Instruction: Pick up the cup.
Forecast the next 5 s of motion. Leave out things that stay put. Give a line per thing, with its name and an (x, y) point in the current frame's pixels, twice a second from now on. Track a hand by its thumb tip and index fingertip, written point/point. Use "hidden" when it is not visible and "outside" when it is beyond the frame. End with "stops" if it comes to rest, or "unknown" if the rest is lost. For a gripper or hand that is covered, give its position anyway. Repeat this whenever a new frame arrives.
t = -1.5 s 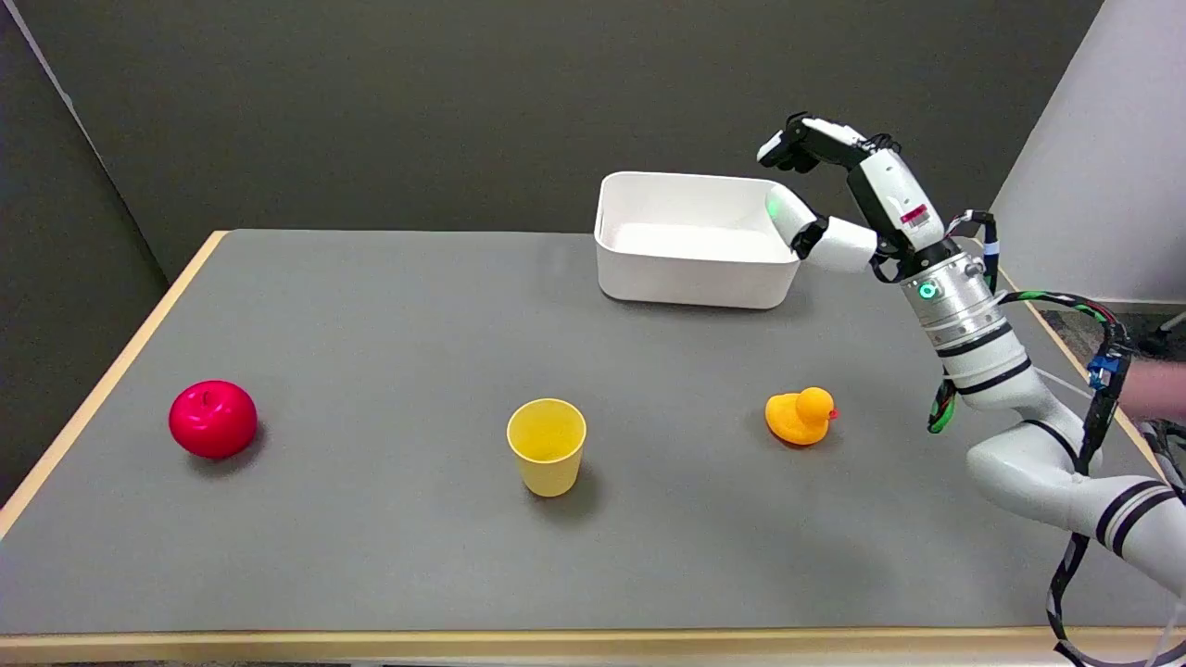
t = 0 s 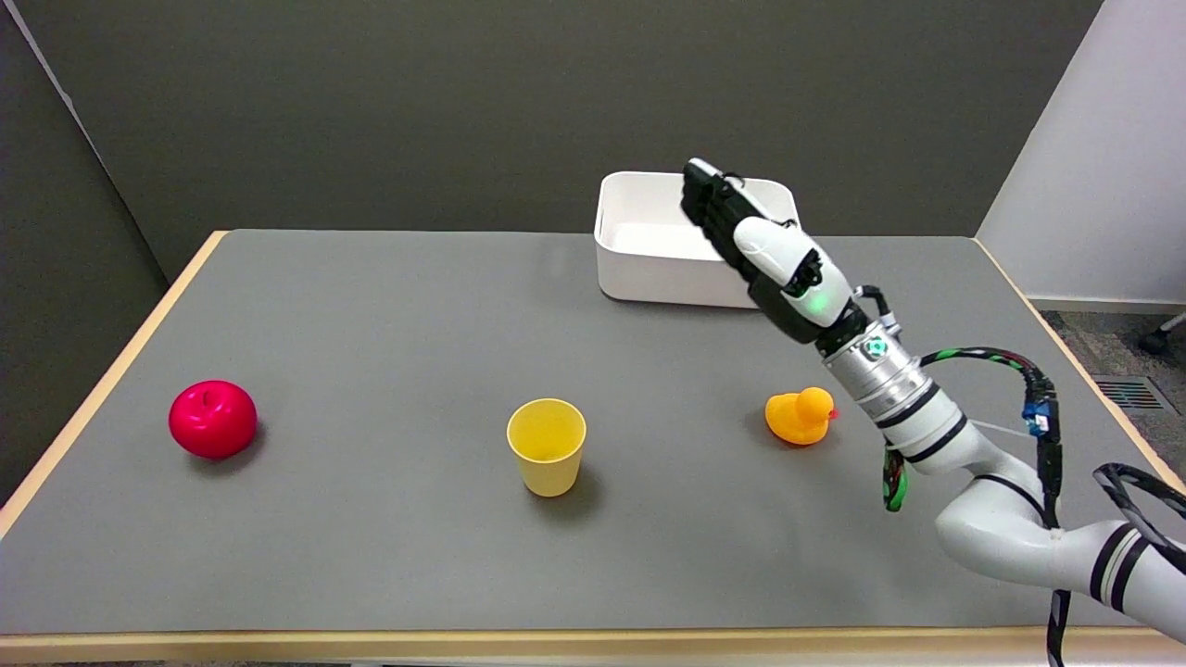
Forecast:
white five-fingered robot hand: (739, 230)/(693, 163) (703, 278)/(663, 218) (667, 326)/(634, 273) (631, 371)/(605, 319) (602, 401)/(578, 334) (574, 424)/(552, 353) (555, 437)/(534, 364) (545, 440)/(525, 365) (534, 443)/(517, 367) (524, 455)/(512, 367) (521, 467)/(507, 369)

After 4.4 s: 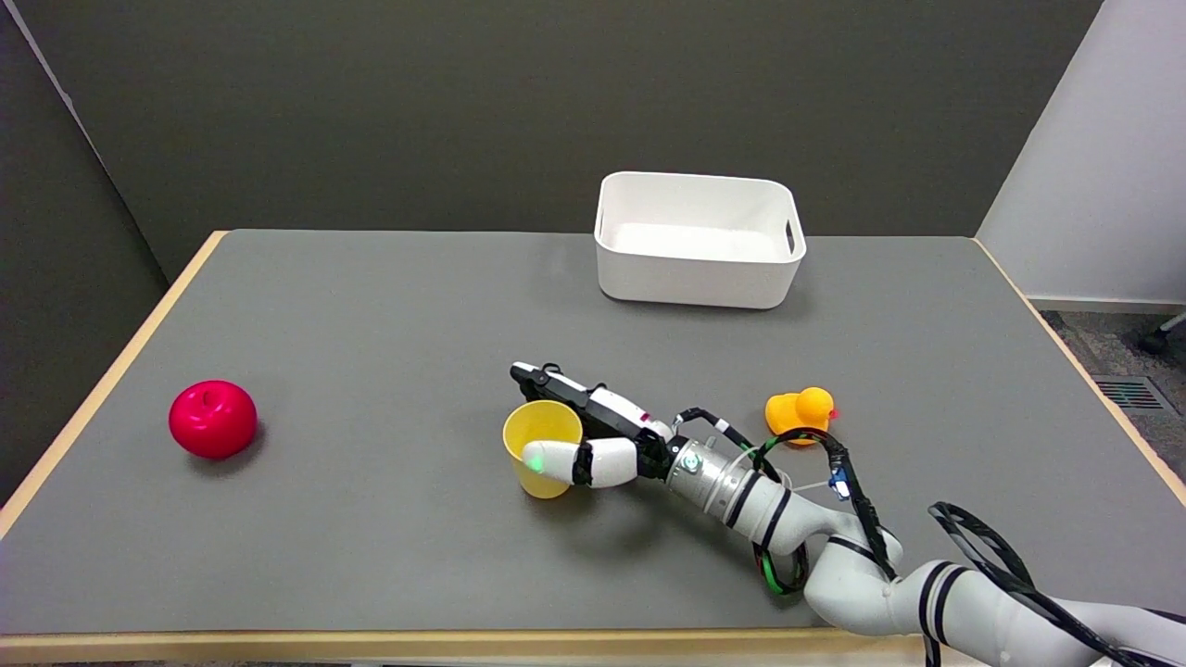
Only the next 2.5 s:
white five-fingered robot hand: (524, 454)/(513, 367) (521, 461)/(508, 369) (521, 487)/(504, 372) (523, 489)/(506, 384) (517, 492)/(512, 419) (519, 484)/(515, 415)

